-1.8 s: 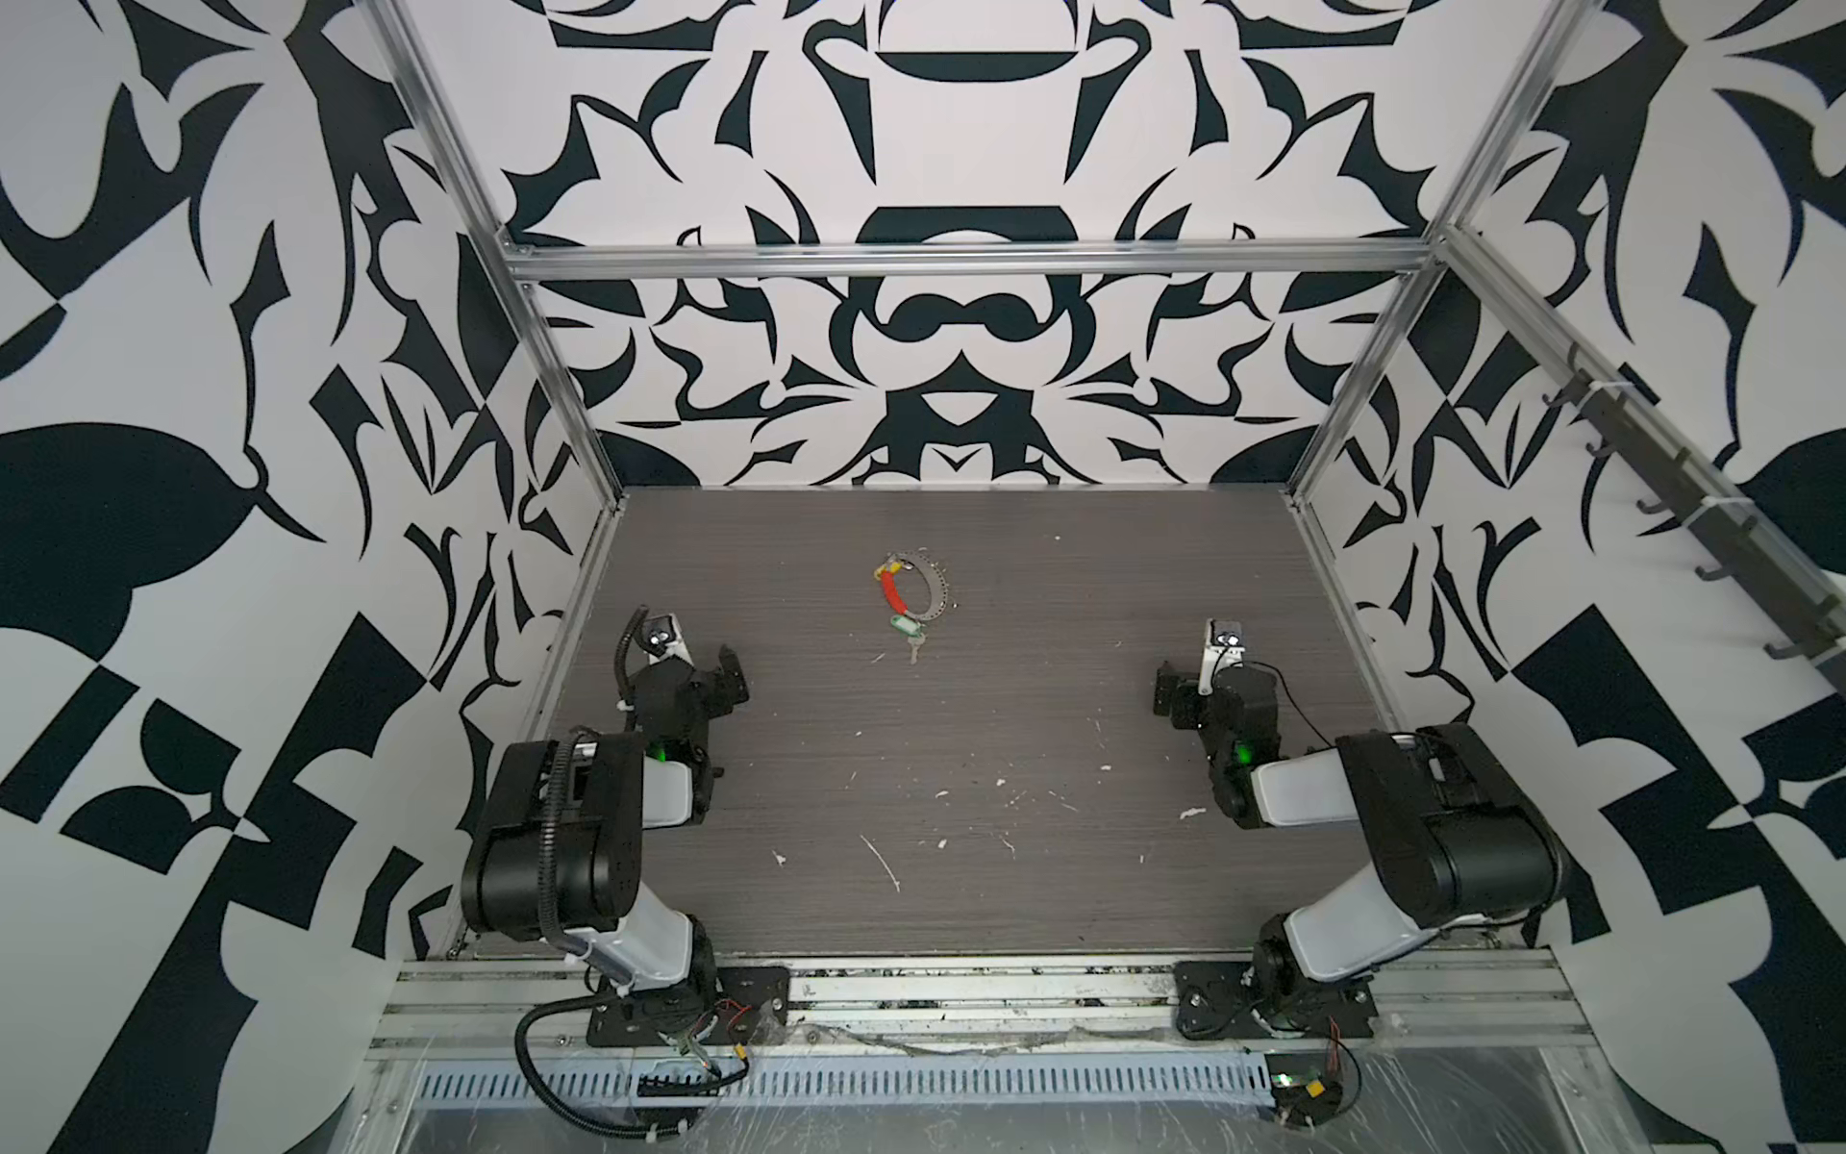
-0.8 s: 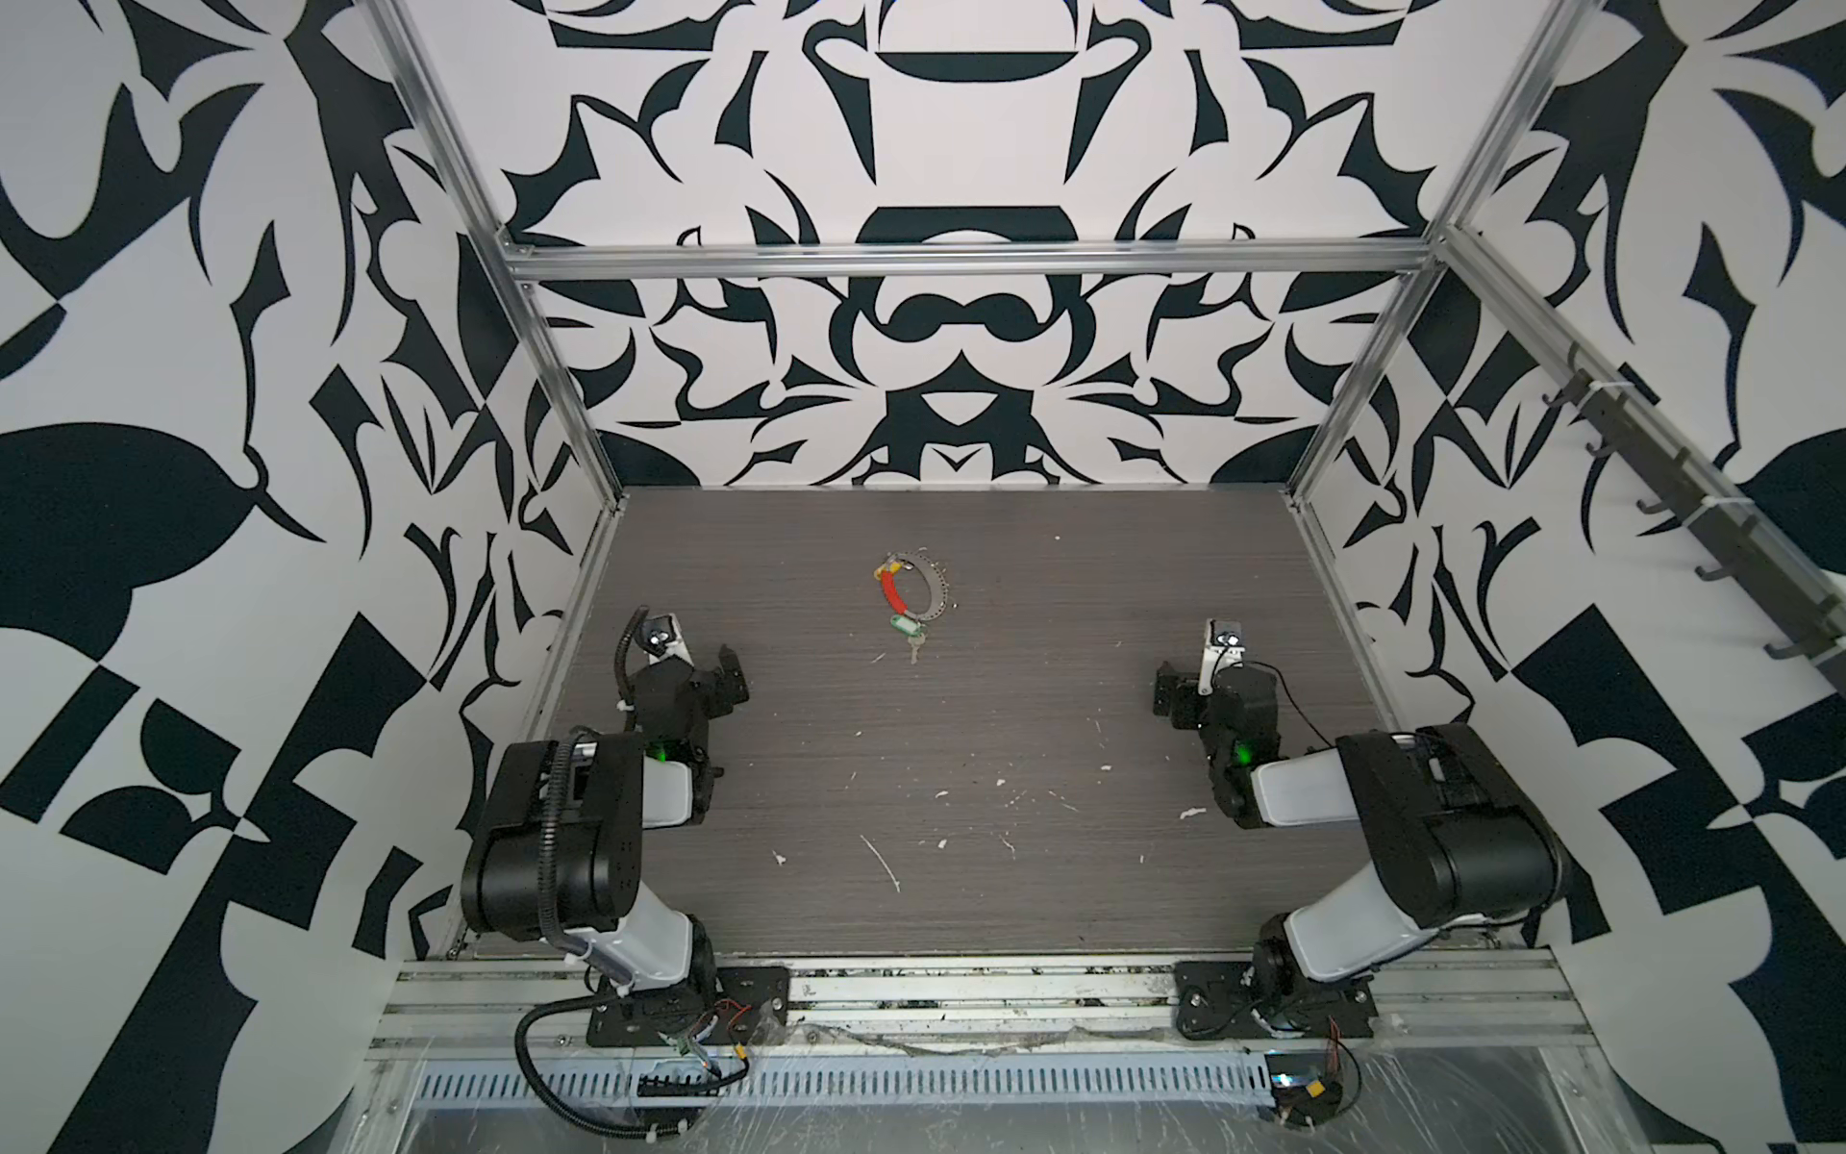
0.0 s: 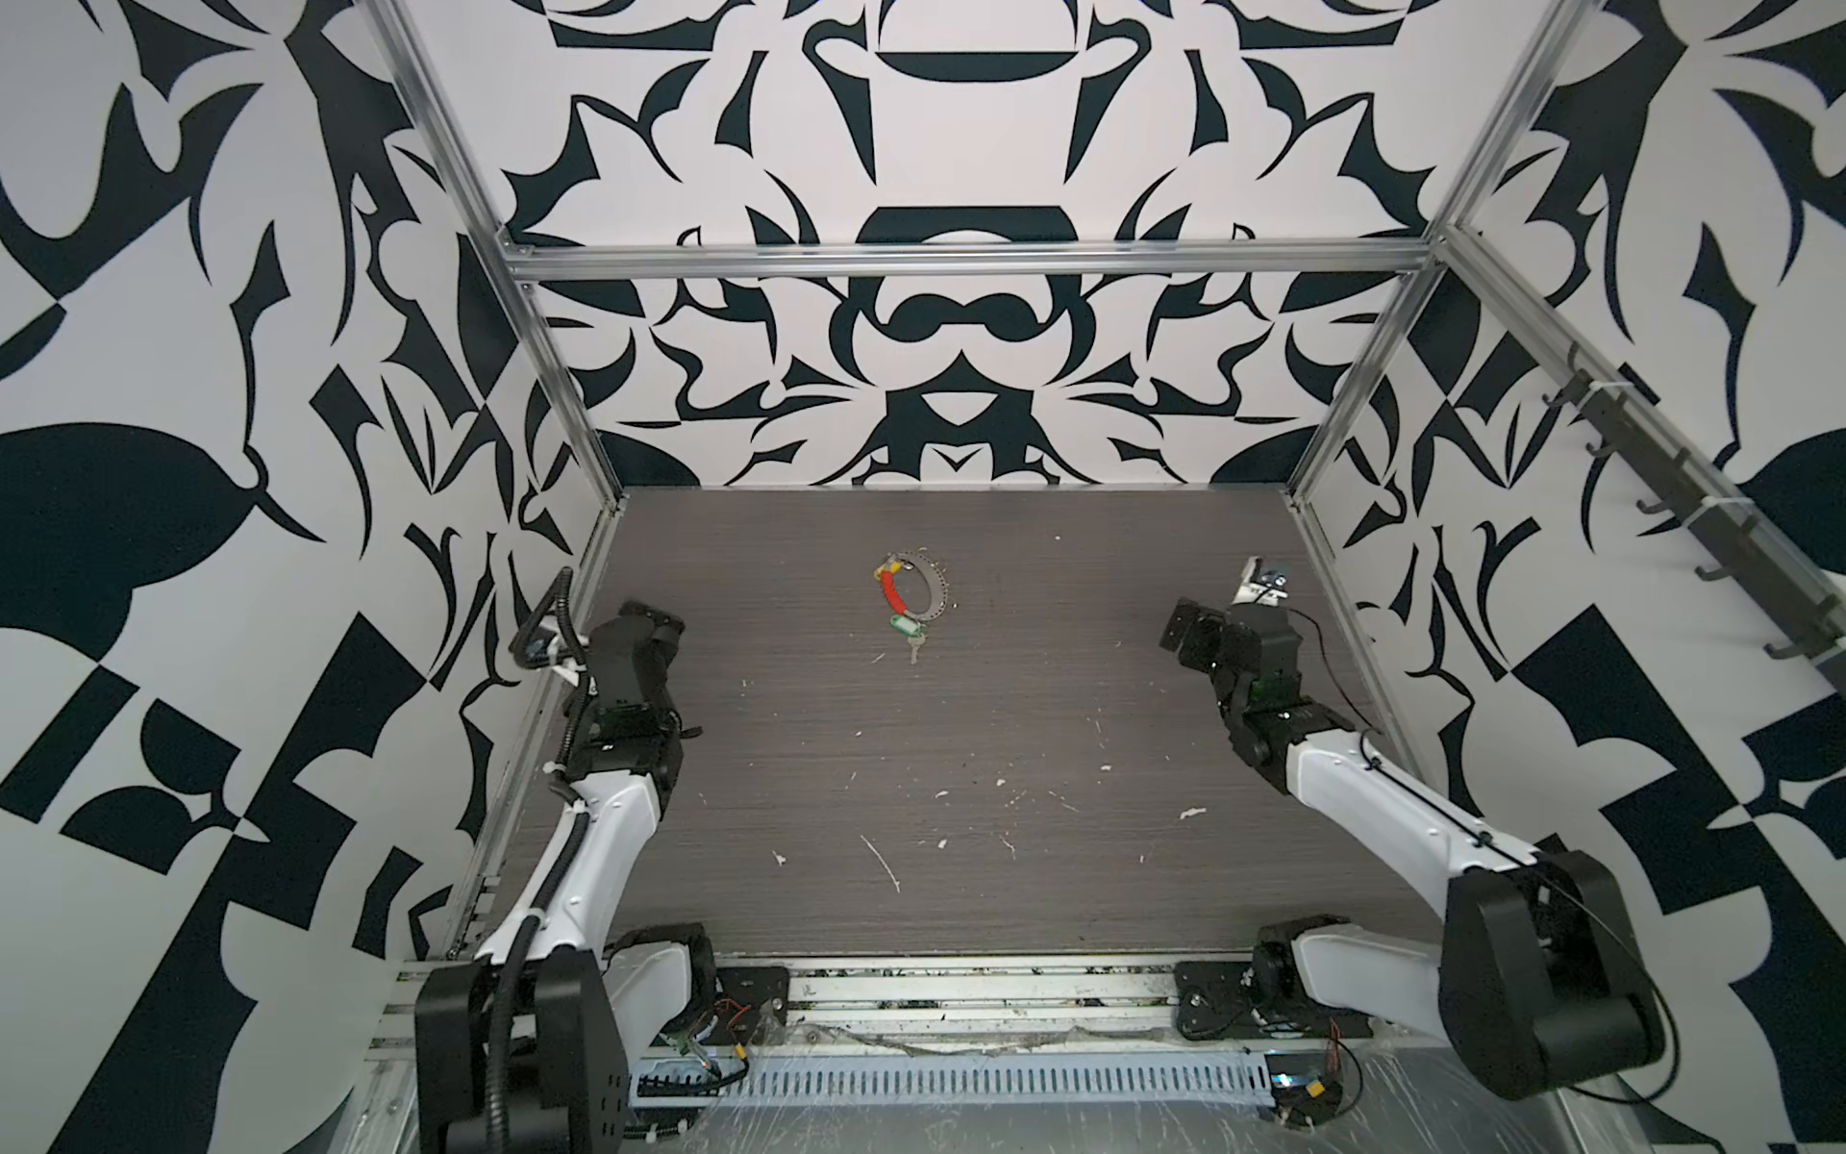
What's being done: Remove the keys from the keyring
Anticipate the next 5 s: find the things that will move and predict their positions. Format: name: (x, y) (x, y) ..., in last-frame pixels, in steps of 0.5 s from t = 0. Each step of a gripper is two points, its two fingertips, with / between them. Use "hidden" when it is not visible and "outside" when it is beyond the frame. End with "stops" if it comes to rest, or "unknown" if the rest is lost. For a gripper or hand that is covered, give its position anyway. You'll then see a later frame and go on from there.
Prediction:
robot's left gripper: (592, 668)/(633, 601) (656, 666)/(678, 601) (725, 679)/(763, 636) (726, 698)/(766, 656) stops
robot's right gripper: (1185, 603)/(1259, 626) (1067, 621)/(1122, 637) (917, 632)/(958, 622) (905, 614)/(930, 607) (904, 613)/(925, 607) (911, 610)/(925, 606) stops

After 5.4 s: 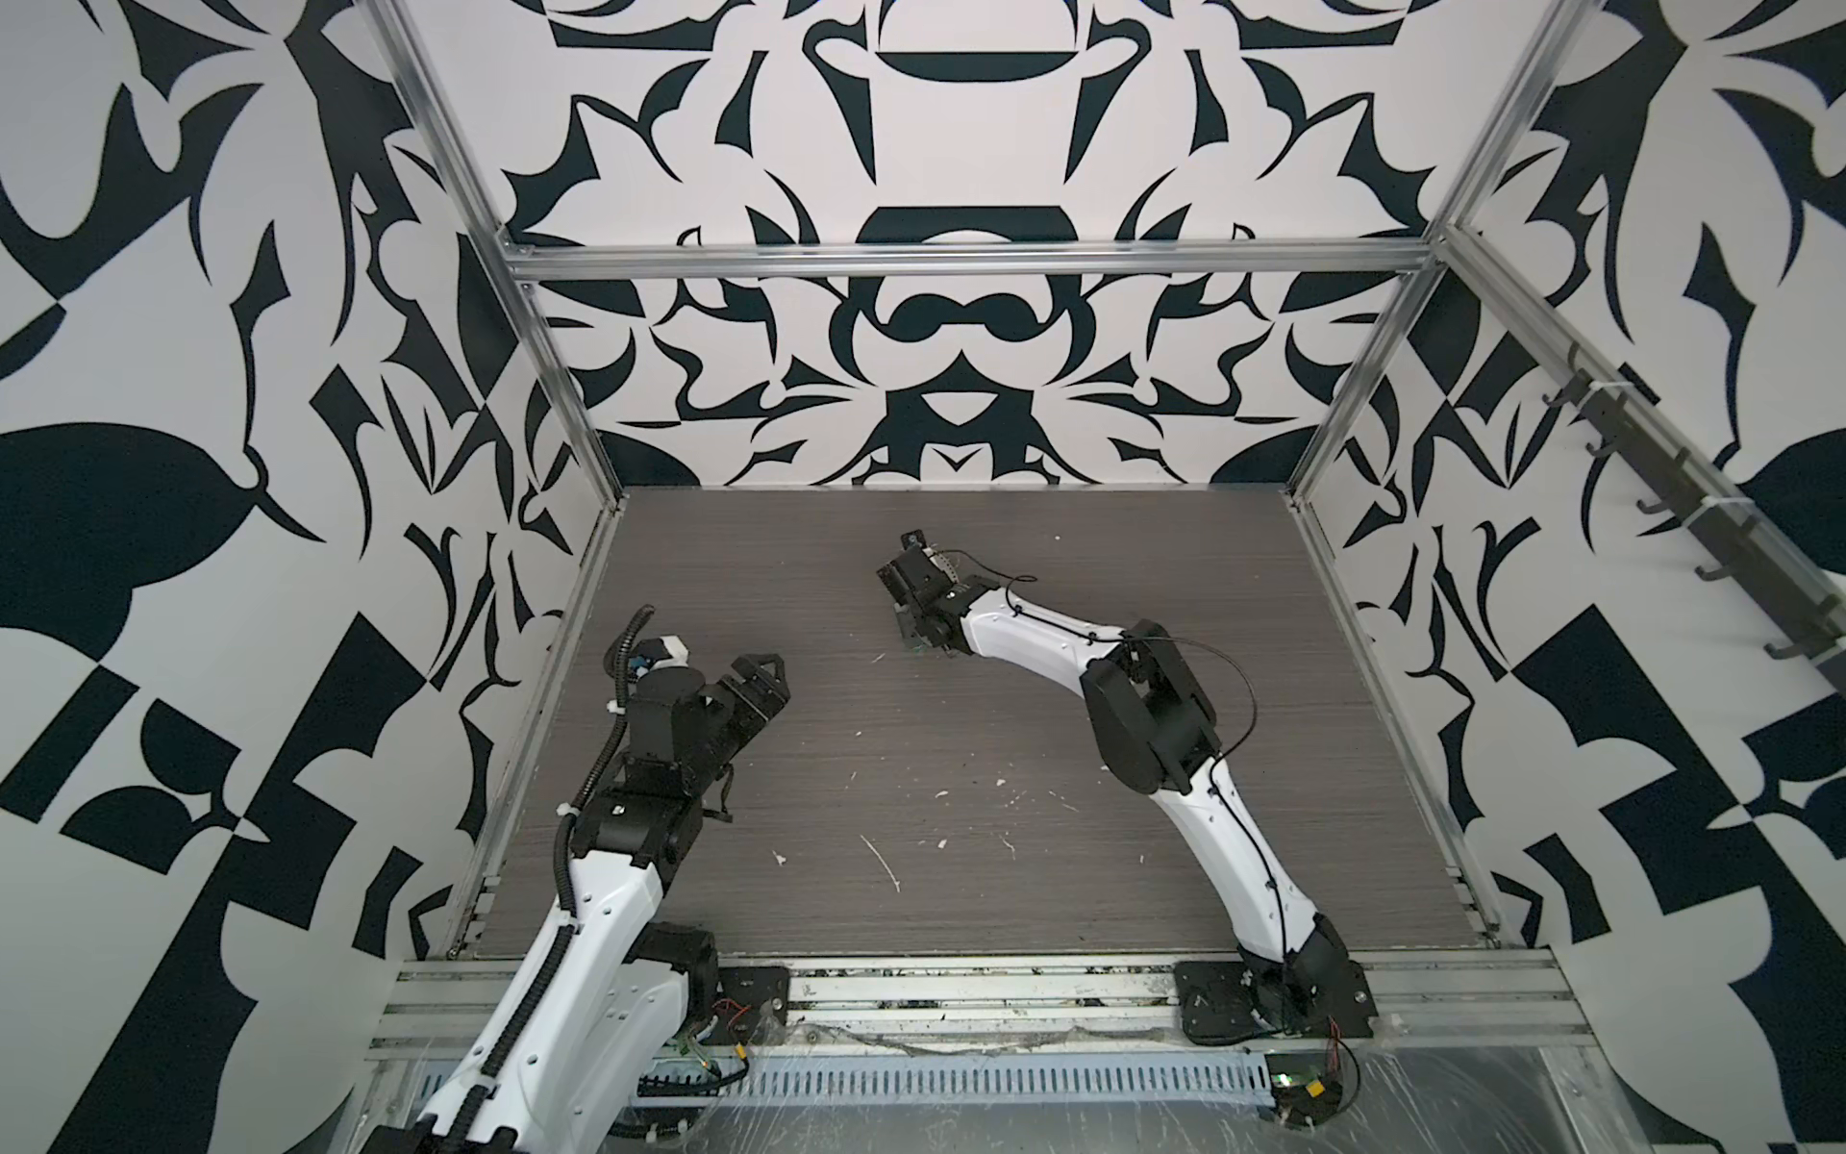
metal keyring with red handle and tagged keys: (920, 600) (927, 598) (932, 597) (932, 594) (932, 589) (947, 607) (963, 628) (988, 696) (997, 722) stops
robot's right gripper: (929, 608)/(937, 606) (943, 618)/(944, 618) (951, 632)/(964, 628) (943, 623)/(968, 615) (941, 617)/(968, 609) (915, 591)/(943, 586) (939, 636)/(967, 632) (976, 758)/(1005, 749) (998, 749)/(1033, 739) (982, 773)/(1015, 762) (982, 771)/(1005, 763)

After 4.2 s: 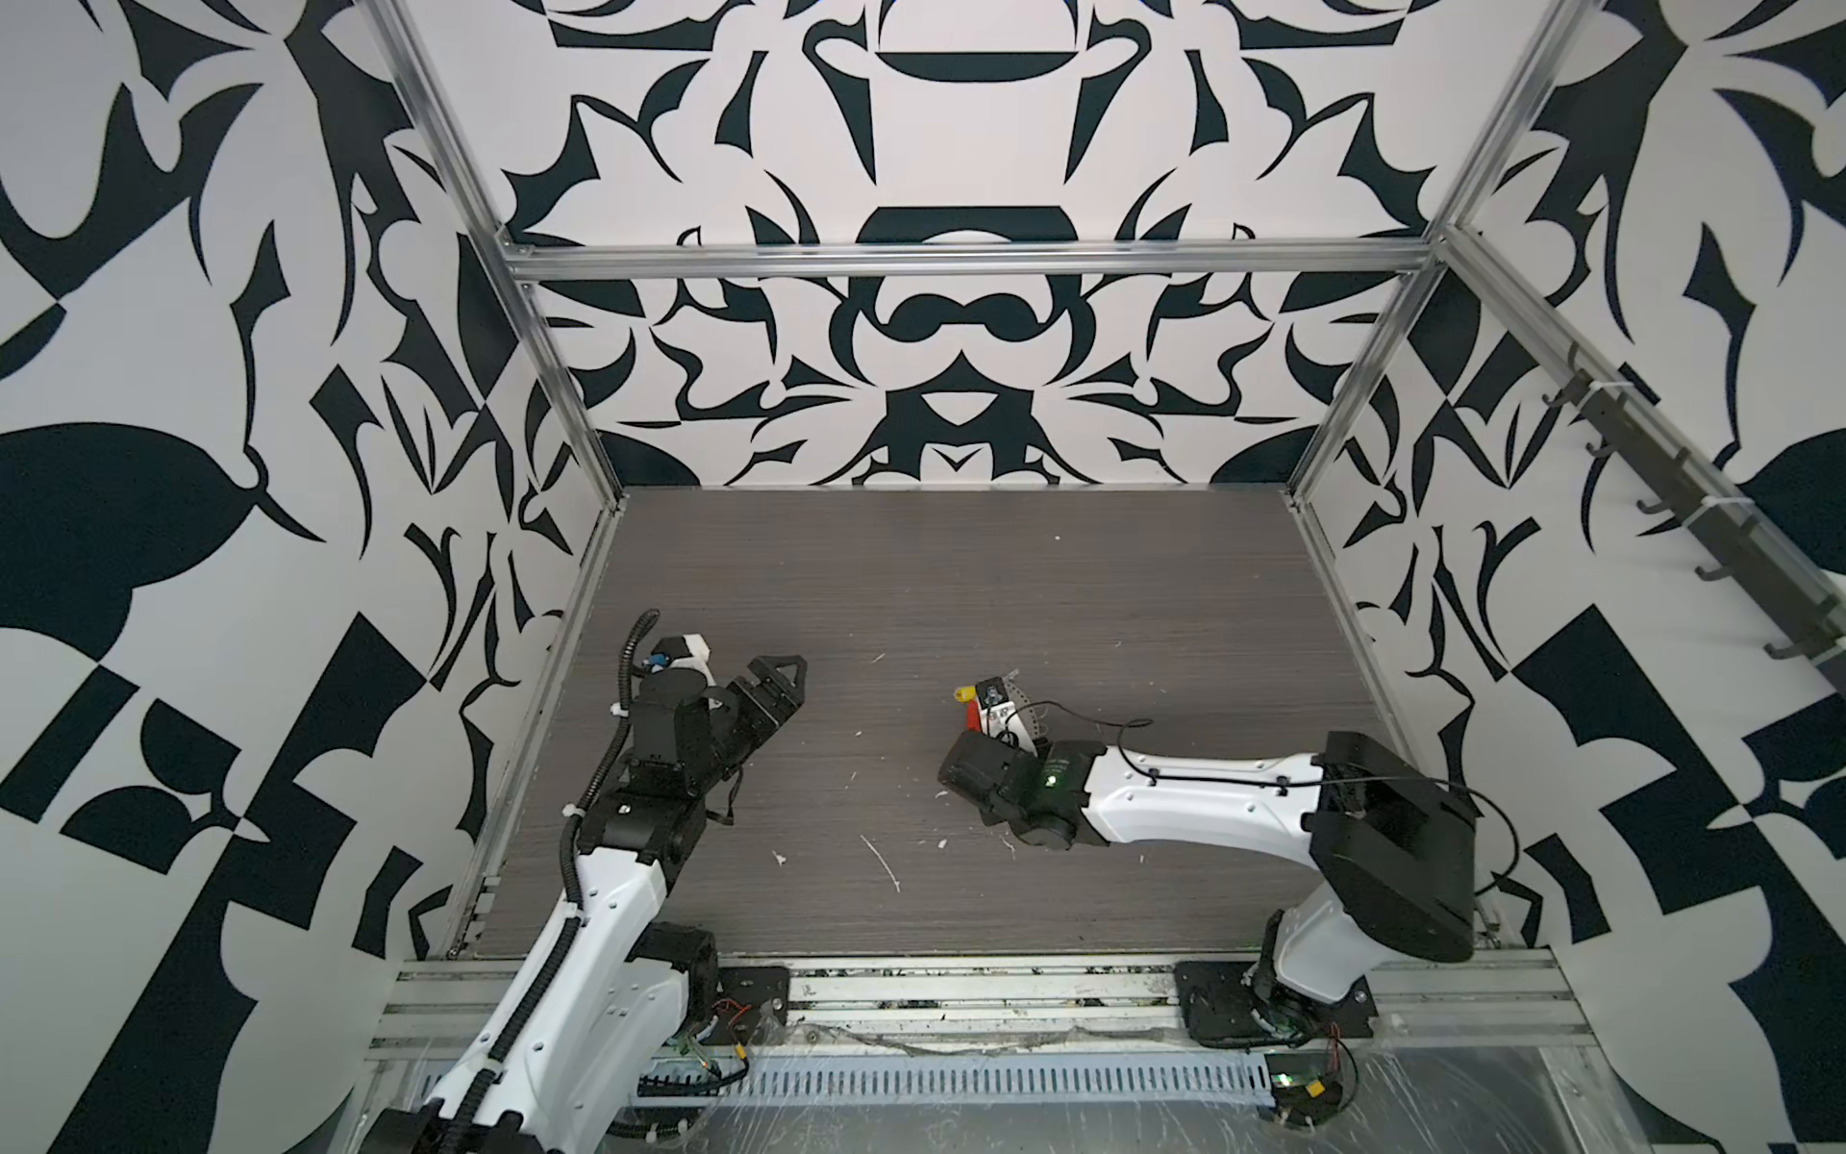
metal keyring with red handle and tagged keys: (998, 721) (999, 720) (1000, 719) (1001, 718) (1005, 714) (1001, 711) (984, 725) (960, 749) (936, 774) (952, 785) (978, 793)
robot's left gripper: (761, 702)/(801, 661) (763, 703)/(802, 662) (762, 703)/(802, 663) (762, 702)/(802, 662) (762, 702)/(802, 662) (785, 689)/(822, 657) (844, 688)/(872, 671) (913, 701)/(939, 701) (942, 703)/(953, 710) (948, 713)/(957, 726) (946, 711)/(959, 731)
robot's right gripper: (992, 768)/(1028, 756) (982, 776)/(1010, 765) (987, 770)/(1007, 764) (1014, 778)/(1031, 773) (1037, 757)/(1038, 757) (1037, 730)/(1038, 730) (992, 733)/(993, 732) (970, 722)/(970, 721) stops

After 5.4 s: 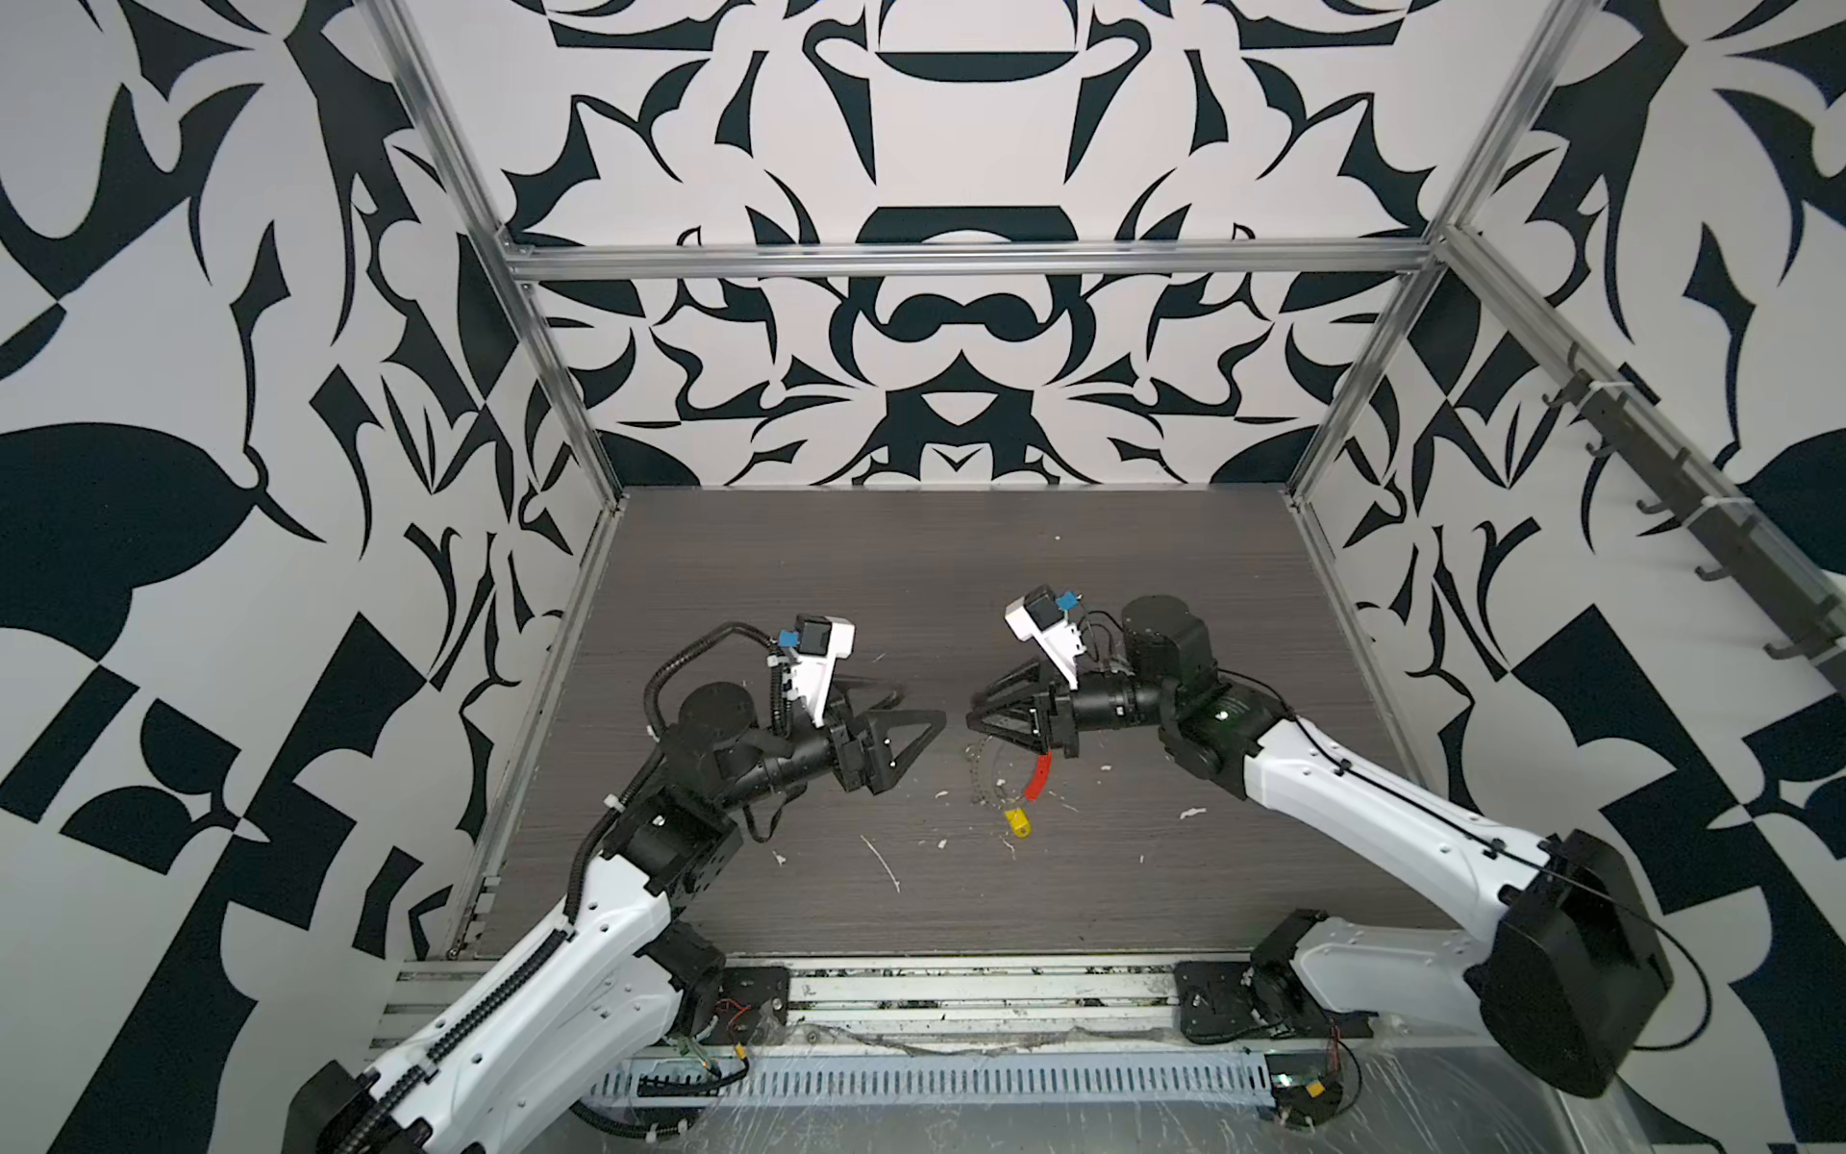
metal keyring with red handle and tagged keys: (1010, 779) (1012, 773) (1012, 773) (1012, 773) (1012, 773) (1012, 773) (1012, 773) (1027, 757) (1007, 783) (994, 831) (997, 842)
robot's left gripper: (909, 689)/(944, 720) (885, 681)/(927, 697) (965, 720)/(1000, 727) (1012, 715)/(1042, 725) (1019, 715)/(1040, 723) (1027, 715)/(1043, 722) (1033, 719)/(1034, 720) (1028, 719)/(1029, 720) (1012, 737)/(1012, 738) (994, 773)/(994, 774) (994, 792)/(994, 793)
robot's right gripper: (970, 721)/(974, 703) (1014, 716)/(1044, 712) (1087, 705)/(1123, 708) (1118, 726)/(1155, 730) (1128, 729)/(1165, 733) (1130, 731)/(1167, 735) (1134, 732)/(1172, 736) (1113, 710)/(1149, 710) (1056, 717)/(1076, 702) (1026, 741)/(1034, 715) (1016, 775)/(1016, 742)

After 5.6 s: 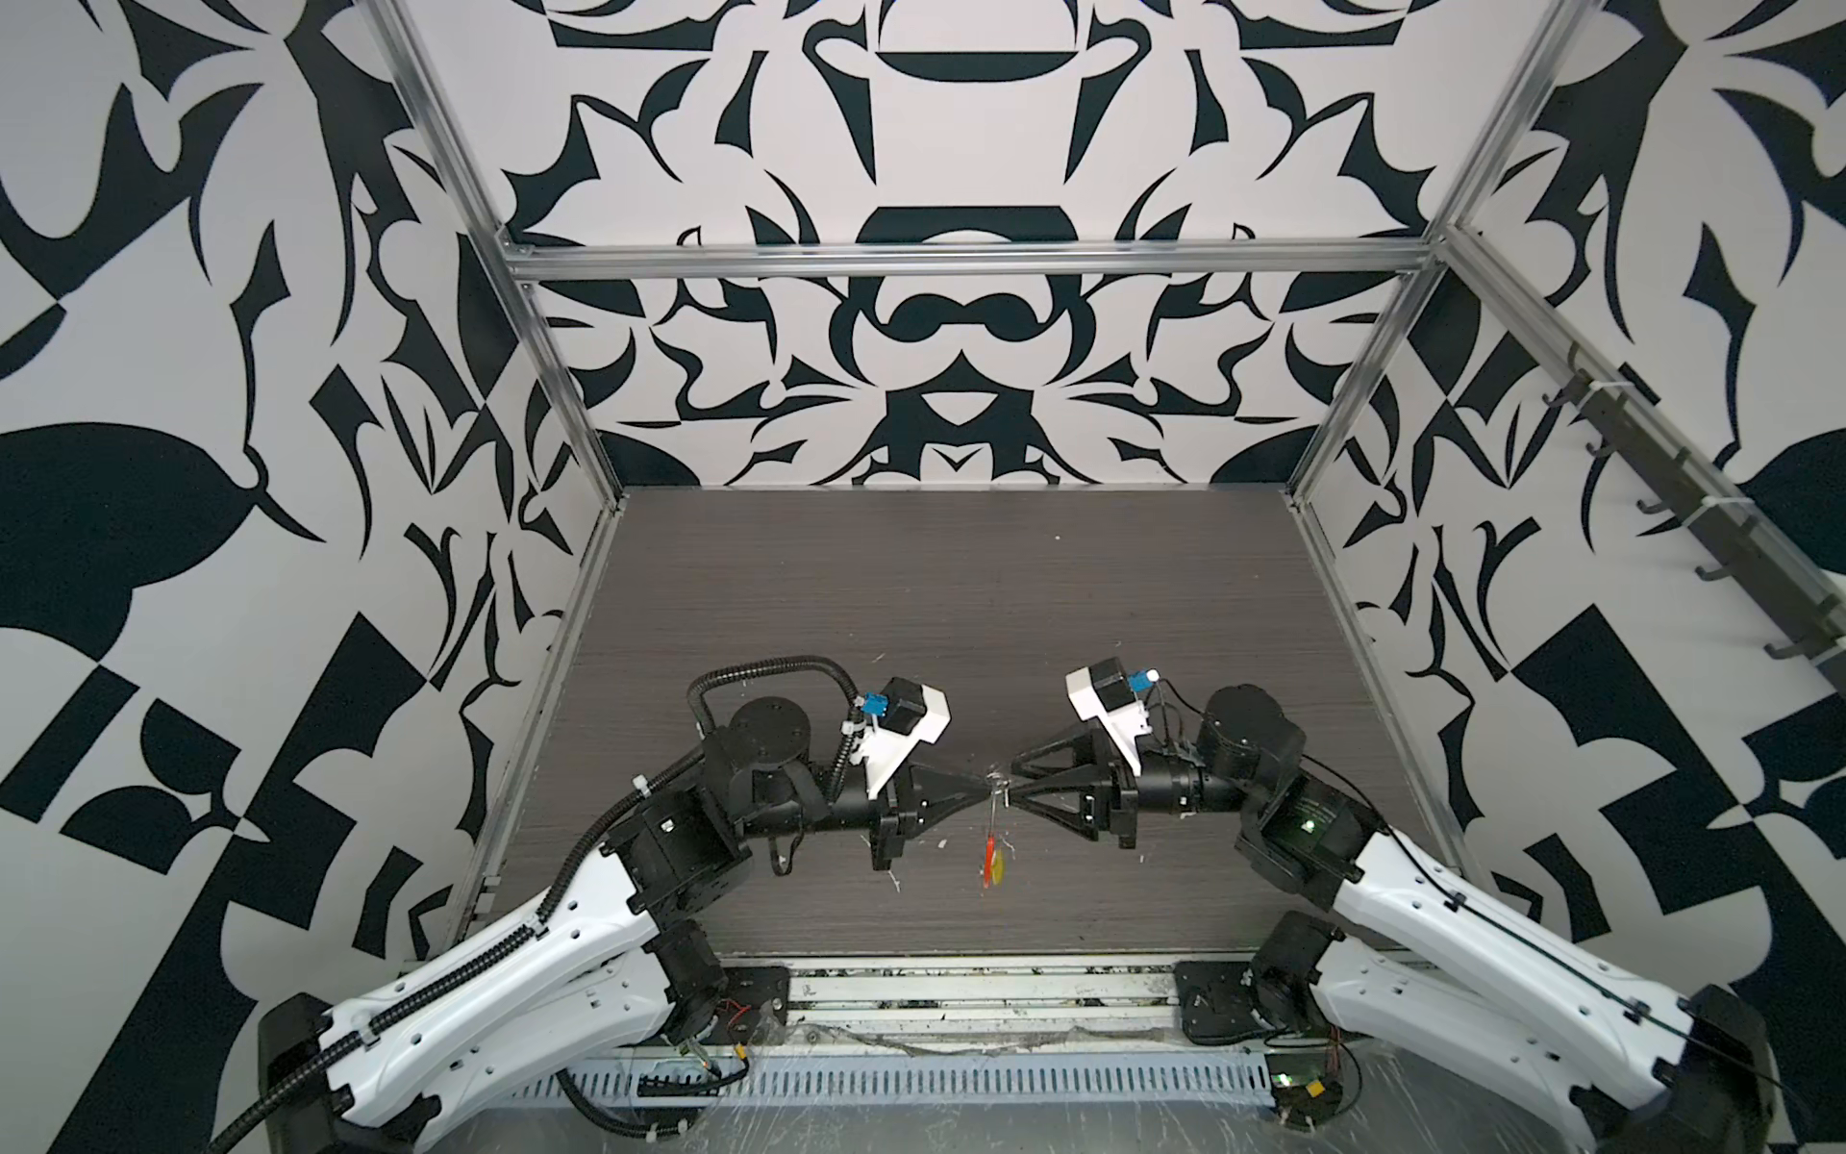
robot's right gripper: (1010, 797)/(1009, 768) (1008, 799)/(1006, 782) (1011, 799)/(1011, 797) (1015, 791)/(1015, 788) (1006, 776)/(1006, 774) (1007, 776)/(1007, 775) (1015, 780)/(1015, 778) (1020, 784)/(1020, 782) (1015, 788)/(1018, 767) (1031, 776)/(1035, 733) (1003, 799)/(1001, 763)

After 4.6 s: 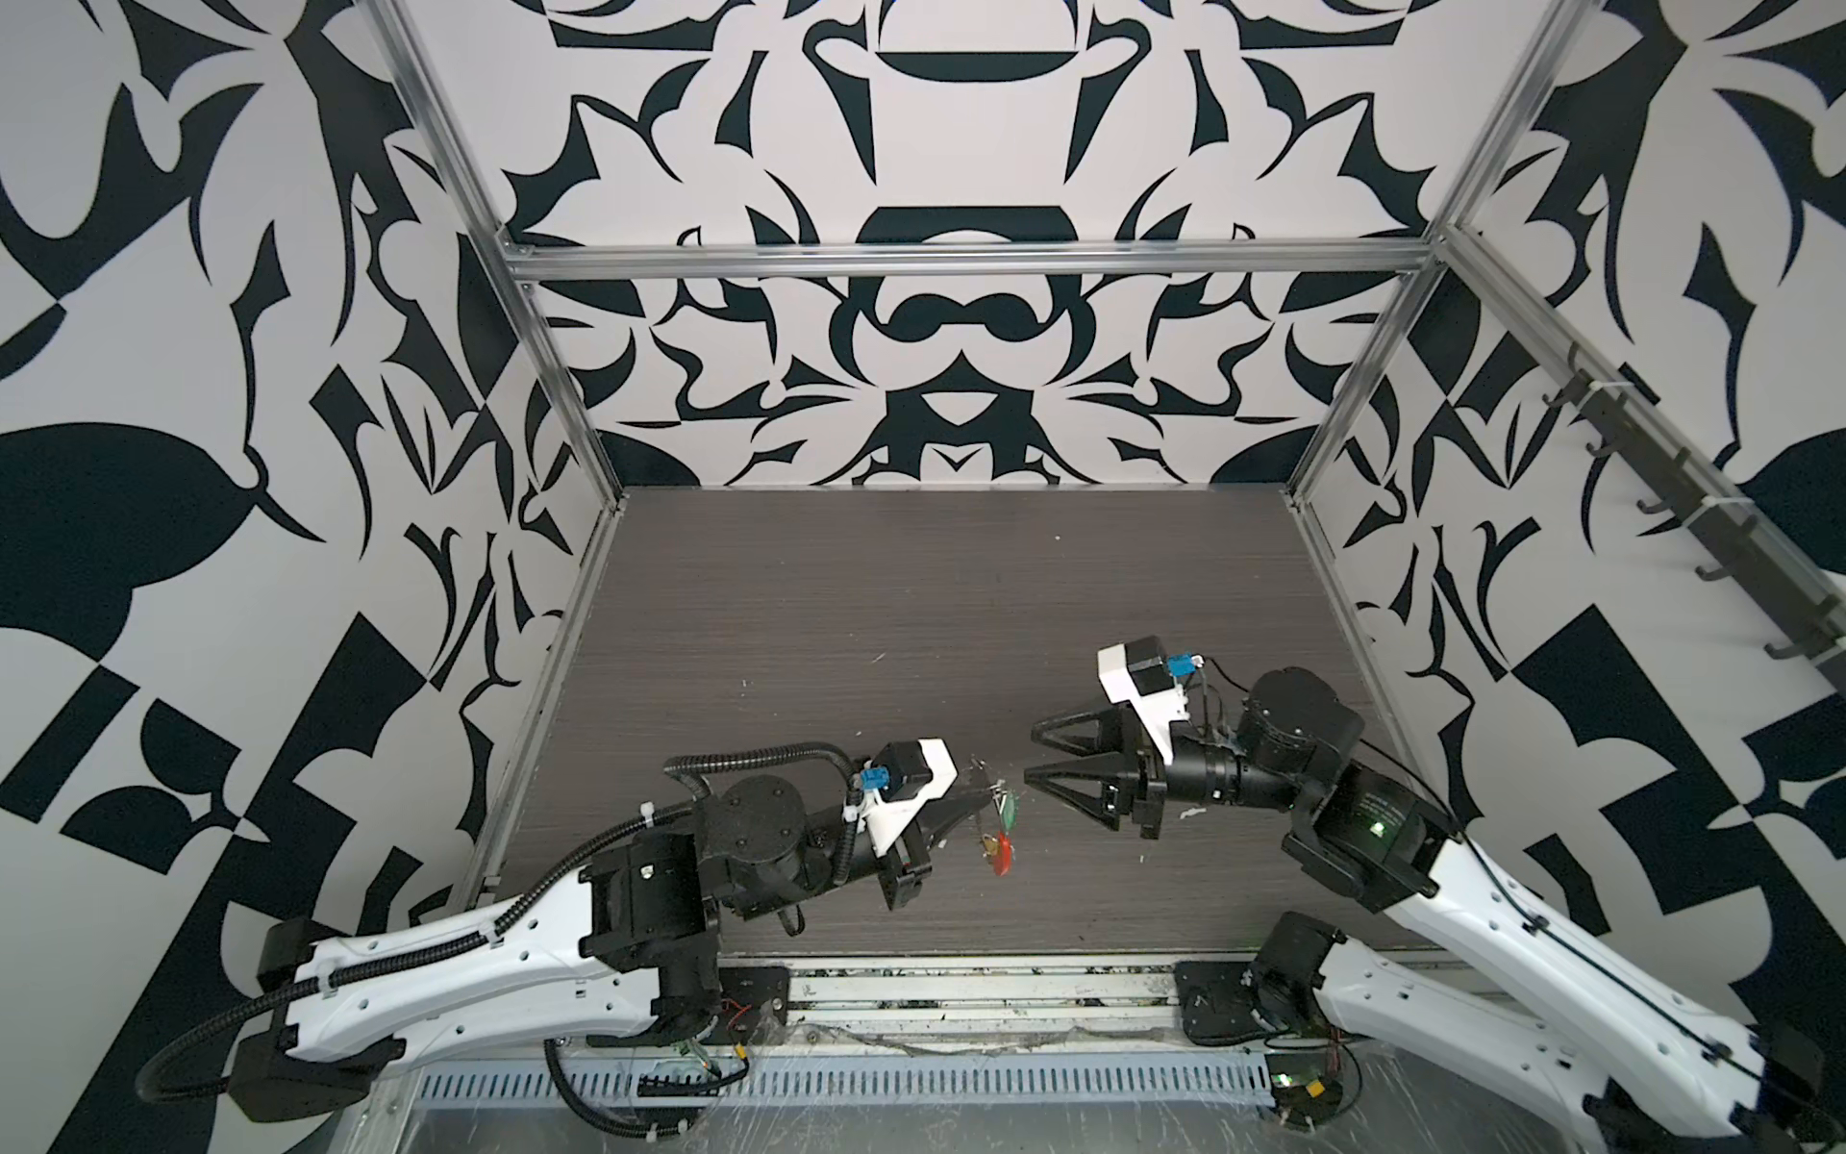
robot's left gripper: (990, 796)/(990, 797) (989, 796)/(990, 797) (986, 791)/(987, 793) (958, 752)/(994, 814) (980, 781)/(997, 815) (977, 766)/(994, 802) (993, 783)/(1006, 818) (1003, 798)/(1003, 800) (999, 787)/(999, 788) (995, 777)/(995, 778) (993, 769)/(993, 770)
robot's right gripper: (1026, 774)/(1028, 734) (1002, 799)/(1001, 767) (994, 790)/(993, 783) (992, 771)/(992, 769) (1013, 787)/(1013, 785) (1021, 807)/(1021, 806) (1009, 802)/(1009, 800) (1007, 805)/(1007, 803) (1002, 800)/(1003, 787) stops

